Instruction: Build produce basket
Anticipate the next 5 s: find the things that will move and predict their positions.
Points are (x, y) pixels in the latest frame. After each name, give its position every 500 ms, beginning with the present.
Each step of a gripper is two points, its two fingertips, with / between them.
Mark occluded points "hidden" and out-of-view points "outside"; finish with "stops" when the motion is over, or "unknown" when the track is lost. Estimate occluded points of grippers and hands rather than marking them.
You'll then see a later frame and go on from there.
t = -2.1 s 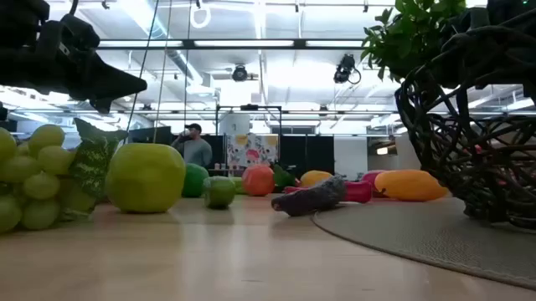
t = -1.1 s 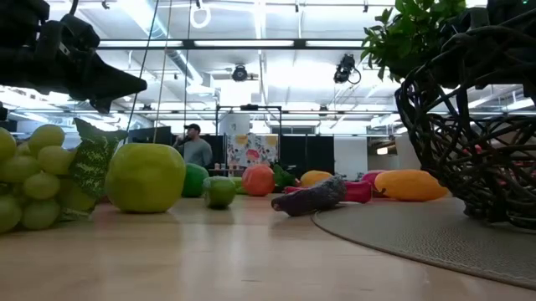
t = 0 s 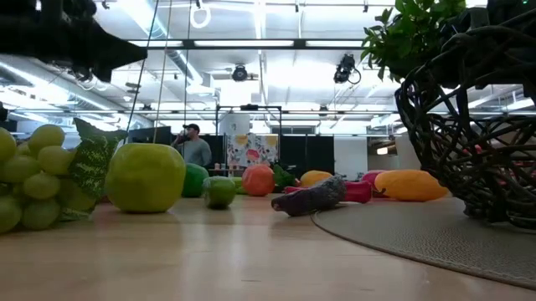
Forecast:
robot's left gripper: (149, 57)/(148, 55) (184, 32)/(185, 29) outside outside outside (208, 25)/outside (209, 25)/outside (205, 32)/(220, 1) stops
robot's right gripper: (393, 64)/(392, 65) (392, 63)/(392, 64) (392, 37)/(391, 38) (356, 26)/(356, 27) (330, 23)/(330, 25) (324, 28)/(324, 30) (317, 72)/(323, 84) (335, 109)/(339, 126) (353, 166)/(353, 173) (357, 187)/(354, 188) (356, 189)/(357, 189)

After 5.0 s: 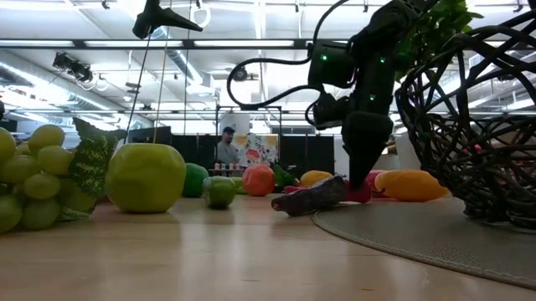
red chili pepper: (336, 191) (349, 148) (363, 104) (448, 40) (505, 107) (509, 177) stops
robot's left gripper: (204, 31)/outside (204, 31)/outside (205, 42)/(222, 11) (216, 44)/(232, 12) (215, 44)/(232, 11) (216, 41)/(232, 5) (131, 98)/(157, 83) (94, 122)/(117, 119) (85, 156)/(113, 157) (76, 179)/(105, 186) (94, 185)/(112, 189)
robot's right gripper: (356, 189)/(357, 189) (374, 179)/(373, 181) (389, 95)/(389, 100) (502, 16)/(499, 28) outside (416, 11)/(418, 52) (372, 52)/(380, 82) (370, 58)/(377, 86) (375, 57)/(380, 86) (392, 57)/(397, 87) (392, 59)/(398, 88)

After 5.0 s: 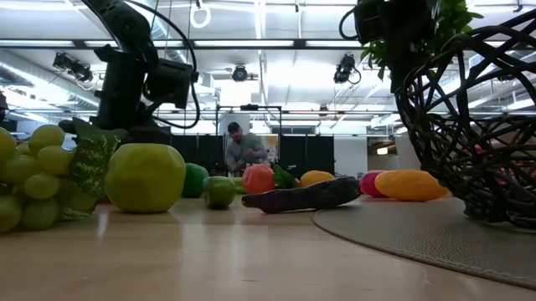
green cucumber: hidden hidden (269, 28) (294, 39) (301, 21) (301, 18) (300, 20) (365, 14) (469, 12) (497, 4) (514, 121)
robot's left gripper: (94, 185)/(112, 189) (110, 147)/(120, 147) (251, 48)/(258, 34) (291, 45)/(299, 29) (299, 26)/(307, 7) (292, 18)/(300, 0) (286, 25)/(296, 7) (219, 46)/(233, 26) (155, 60)/(171, 50) (129, 58)/(135, 50) (136, 50)/(137, 46)
robot's right gripper: (392, 59)/(398, 88) (394, 60)/(402, 89) (387, 30)/(404, 61) outside/(353, 31) outside/(314, 31) outside/(309, 31) (302, 4)/(305, 17) outside/(356, 9) outside/(490, 9) outside outside

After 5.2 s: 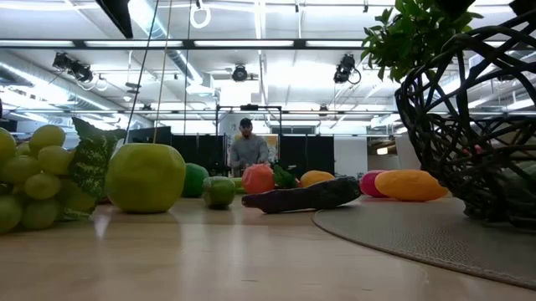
purple grape bunch: hidden hidden hidden hidden hidden hidden hidden (59, 124) (119, 75) (246, 10) (286, 7)
robot's left gripper: (132, 39)/(130, 33) (70, 92)/(63, 83) (86, 108)/(68, 97) (78, 137)/(51, 128) (96, 173)/(67, 169) (80, 202)/(53, 203) (78, 203)/(76, 202) (96, 140)/(94, 137) (160, 41)/(159, 37) outside outside
robot's right gripper: outside outside outside/(530, 33) outside/(498, 41) outside/(512, 34) outside/(513, 32) outside/(509, 33) outside/(495, 39) outside/(486, 42) outside/(504, 35) outside

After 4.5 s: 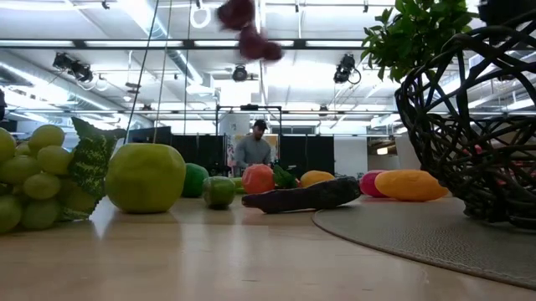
purple grape bunch: (246, 10) (286, 7) (354, 7) (422, 7) (455, 54) (488, 100) (514, 138) stops
robot's left gripper: outside outside outside outside outside outside outside outside (243, 61)/(252, 40) (211, 128)/(237, 112) (188, 168)/(225, 157)
robot's right gripper: outside/(504, 35) outside outside outside outside outside outside outside/(494, 6) outside outside outside

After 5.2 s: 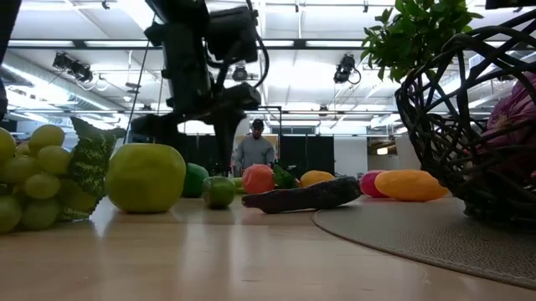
green cucumber: (219, 192) (219, 192) (219, 192) (229, 186) (277, 188) (279, 191) (280, 192) (279, 192) (278, 192) (277, 191) (292, 145)
robot's left gripper: (186, 179)/(226, 170) (198, 191)/(240, 179) (198, 191)/(234, 181) (227, 172)/(233, 169) (303, 45)/(304, 44) (242, 101)/(251, 92) (253, 148)/(286, 122) (256, 194)/(291, 176) (264, 202)/(298, 188) (271, 198)/(282, 194) (280, 146)/(291, 135)
robot's right gripper: outside outside outside outside outside/(534, 9) outside/(528, 12) outside/(525, 8) outside/(534, 5) outside outside outside

